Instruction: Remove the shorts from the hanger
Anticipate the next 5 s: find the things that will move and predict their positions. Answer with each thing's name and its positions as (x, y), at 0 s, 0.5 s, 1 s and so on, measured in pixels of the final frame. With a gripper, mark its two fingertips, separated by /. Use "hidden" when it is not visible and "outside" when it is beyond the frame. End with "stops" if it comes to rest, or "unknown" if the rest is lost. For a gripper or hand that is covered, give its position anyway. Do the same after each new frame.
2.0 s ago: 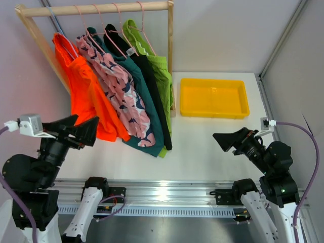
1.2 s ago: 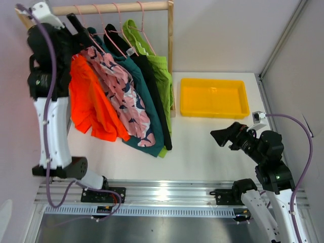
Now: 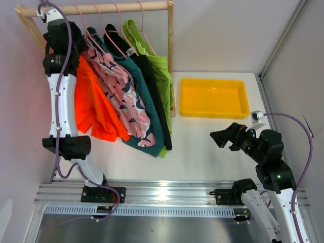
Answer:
orange shorts: (90, 96) (91, 95) (85, 86) (90, 98) (90, 100) (92, 105) (98, 116) (107, 129) (115, 126) (147, 134) (202, 127)
light blue hanger: (66, 43) (67, 42) (60, 45) (66, 55) (67, 58) (69, 66) (71, 82) (79, 114) (89, 124) (98, 130) (109, 149)
robot's left gripper: (65, 49)/(79, 43) (74, 48)/(74, 48) (65, 47)/(65, 47) (76, 60)/(76, 60) (78, 63)/(78, 63) (78, 68)/(78, 68) (78, 72)/(78, 72) (85, 105)/(85, 105) (95, 118)/(95, 118) (104, 126)/(104, 126) (115, 152)/(115, 152)
robot's right gripper: (211, 133)/(224, 134) (211, 133)/(224, 134) (211, 115)/(224, 112) (144, 134)/(155, 116) (86, 145)/(104, 128) (87, 127)/(87, 127) (102, 168)/(102, 168) (107, 115)/(107, 115) (127, 129)/(127, 129) (180, 118)/(180, 118) (231, 73)/(231, 73)

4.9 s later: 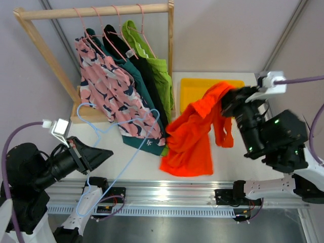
orange shorts: (198, 133) (234, 80) (229, 79) (212, 92) (208, 97) stops
light blue hanger: (110, 149) (101, 144) (86, 135) (71, 126) (74, 93) (66, 62) (61, 50) (59, 51) (54, 48) (52, 47) (51, 46)
robot's left gripper: (113, 150)/(113, 150) (108, 149)/(108, 149) (83, 135)/(83, 135) (69, 128)/(69, 128) (78, 90)/(78, 90) (65, 45)/(65, 45) (61, 45)/(61, 45) (60, 51)/(60, 51) (56, 68)/(69, 62) (78, 59)/(88, 55) (98, 49)/(106, 45)
robot's right gripper: (223, 84)/(223, 84) (260, 4)/(260, 4) outside (219, 64)/(226, 65) (210, 91)/(226, 96) (198, 113)/(214, 114) (189, 122)/(205, 120) (179, 132)/(196, 128) (182, 131)/(199, 127) (186, 134)/(203, 130) (188, 136)/(205, 133)

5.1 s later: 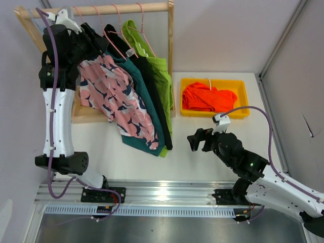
pink patterned shorts: (114, 93) (111, 95) (111, 95) (113, 93) (113, 93) (111, 94) (102, 87) (93, 92) (96, 90) (95, 94) (98, 107)
pink hanger: (91, 41) (89, 41) (89, 42) (90, 42) (91, 41) (92, 40) (80, 39) (76, 41) (75, 45) (74, 49) (77, 67)
robot's left gripper: (99, 45)/(108, 41) (97, 48)/(105, 44) (90, 46)/(99, 41) (89, 45)/(98, 40) (95, 48)/(103, 44) (100, 47)/(100, 47) (86, 40)/(86, 40) (85, 44)/(85, 44) (84, 46)/(84, 46) (81, 51)/(81, 51) (81, 57)/(81, 57)
robot's right gripper: (188, 137)/(205, 133) (190, 137)/(207, 134) (189, 138)/(206, 134) (189, 137)/(206, 134) (191, 136)/(208, 133) (190, 137)/(207, 134) (155, 126)/(170, 114) (99, 119)/(117, 102) (83, 123)/(100, 108) (99, 131)/(99, 131) (105, 155)/(105, 155)

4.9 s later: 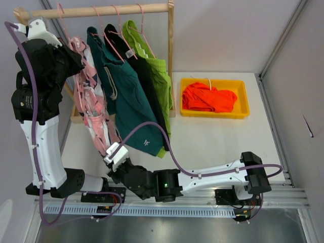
pink patterned shorts: (95, 104) (107, 117) (117, 119) (223, 117) (229, 80) (217, 69) (208, 88) (203, 92) (204, 95) (204, 100) (204, 100)
pink hanger: (75, 57) (85, 98) (79, 104) (82, 104) (83, 102) (82, 99) (77, 88) (76, 65) (72, 49) (73, 47) (79, 47)
robot's left gripper: (79, 55)/(79, 55) (90, 90)/(90, 90) (84, 95)/(84, 95) (89, 99)/(89, 99) (88, 96)/(88, 96) (88, 92)/(88, 92) (83, 83)/(83, 83) (81, 60)/(81, 60) (75, 48)/(75, 48) (79, 46)/(79, 46) (71, 56)/(80, 50)
robot's right gripper: (105, 160)/(105, 160) (108, 100)/(108, 100) (139, 129)/(139, 129) (240, 50)/(240, 50) (252, 7)/(252, 7) (237, 26)/(237, 26) (224, 66)/(226, 66) (205, 108)/(219, 112) (188, 133)/(203, 131) (184, 139)/(198, 137) (183, 140)/(198, 138)

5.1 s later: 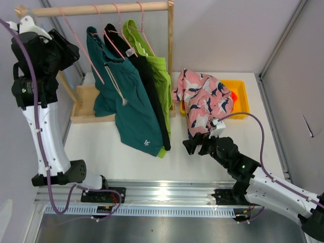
teal shorts: (127, 99) (127, 99) (127, 99) (127, 99) (125, 99) (122, 99) (109, 96) (110, 100) (112, 107) (115, 115) (120, 125)
pink hanger: (107, 41) (107, 41) (107, 41) (107, 40) (109, 38) (106, 38) (97, 39) (99, 42) (99, 48) (98, 53) (95, 69)
robot's left gripper: (68, 53)/(77, 47) (94, 44)/(101, 40) (111, 45)/(118, 41) (115, 46)/(121, 43) (118, 46)/(119, 45) (112, 48)/(113, 48) (98, 42)/(99, 42) (102, 46)/(102, 46) (102, 46)/(103, 46) (99, 48)/(100, 48) (97, 55)/(98, 55)
robot's right gripper: (184, 141)/(198, 138) (185, 143)/(200, 140) (189, 143)/(205, 141) (191, 144)/(207, 142) (191, 144)/(207, 141) (188, 140)/(204, 136) (145, 118)/(162, 105) (99, 108)/(119, 92) (98, 105)/(99, 104) (106, 138)/(106, 138) (104, 139)/(104, 139)

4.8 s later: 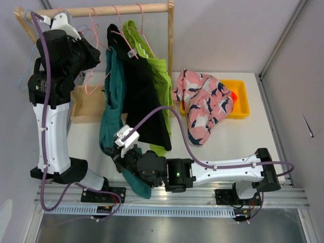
teal shorts: (118, 124) (121, 127) (149, 127) (178, 98) (207, 67) (219, 72) (212, 93) (213, 98) (215, 98) (210, 106) (209, 109)
pink hanger: (97, 57) (92, 83) (90, 92) (89, 94) (89, 96) (89, 95) (87, 90) (86, 86) (85, 79) (84, 61) (84, 47)
robot's left gripper: (98, 52)/(98, 52) (91, 76)/(91, 76) (88, 85)/(88, 85) (90, 89)/(90, 89) (88, 90)/(88, 90) (89, 89)/(89, 89) (87, 85)/(87, 85) (84, 80)/(84, 80) (84, 76)/(84, 76) (82, 56)/(82, 56) (81, 41)/(81, 41)
robot's right gripper: (106, 148)/(106, 148) (119, 86)/(119, 86) (161, 117)/(161, 117) (259, 41)/(259, 41) (259, 8)/(259, 8) (242, 16)/(242, 16) (218, 75)/(218, 75) (237, 62)/(237, 62) (236, 63)/(236, 63) (218, 93)/(229, 101) (213, 109)/(227, 111)

